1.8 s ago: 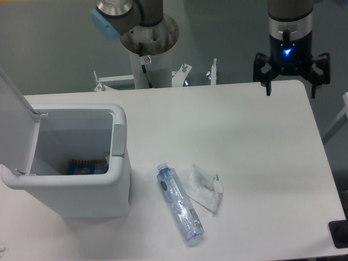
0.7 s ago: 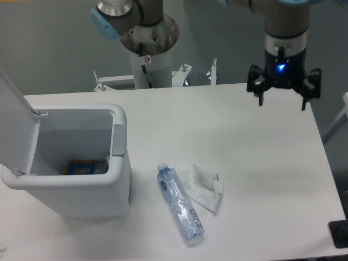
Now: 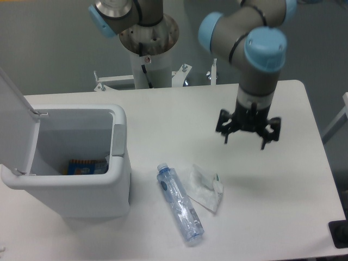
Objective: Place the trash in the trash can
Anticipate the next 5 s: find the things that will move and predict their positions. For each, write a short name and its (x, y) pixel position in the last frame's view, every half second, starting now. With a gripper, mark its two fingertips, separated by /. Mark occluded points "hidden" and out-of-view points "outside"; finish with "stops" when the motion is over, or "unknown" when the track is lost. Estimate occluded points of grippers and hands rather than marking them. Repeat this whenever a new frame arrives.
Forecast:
crumpled white plastic wrapper: (206, 189) (206, 189) (206, 189) (205, 188) (202, 187) (212, 184) (229, 184) (232, 187) (167, 171) (98, 152) (61, 140)
gripper: (261, 146)/(228, 141) (236, 164)/(205, 163) (220, 168)/(192, 172) (218, 170)/(195, 173) (209, 172)/(207, 172) (221, 170)/(219, 170) (243, 166)/(241, 166) (249, 170)/(247, 170) (198, 159)/(196, 159) (109, 131)/(106, 131) (74, 121)/(70, 120)

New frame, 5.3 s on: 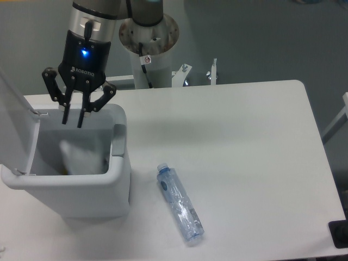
crumpled white plastic wrapper: (82, 159) (89, 167) stops
gripper: (86, 127)/(61, 121) (99, 123)/(54, 112) (200, 144)/(156, 146) (257, 161)/(217, 170) (251, 193)/(217, 200) (229, 215)/(198, 224) (208, 222)/(178, 229) (209, 225)/(179, 233) (210, 226)/(181, 235) (201, 228)/(184, 233) (201, 228)/(186, 232)

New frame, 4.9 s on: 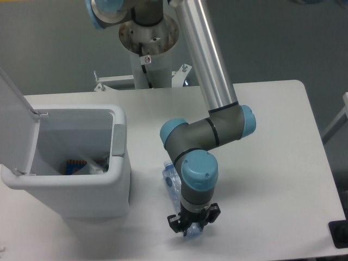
clear plastic bottle: (183, 201) (194, 202) (207, 203) (205, 199) (179, 182) (107, 164) (62, 162) (71, 162) (75, 166) (68, 171) (65, 170)
gripper: (200, 228)/(186, 233) (213, 229)/(197, 233) (230, 233)/(212, 237) (235, 223)/(213, 225) (208, 203)/(183, 200) (100, 181)/(73, 174) (55, 186)/(32, 177) (65, 187)/(23, 171) (90, 183)/(39, 167) (215, 169)/(165, 163) (292, 151)/(242, 154)

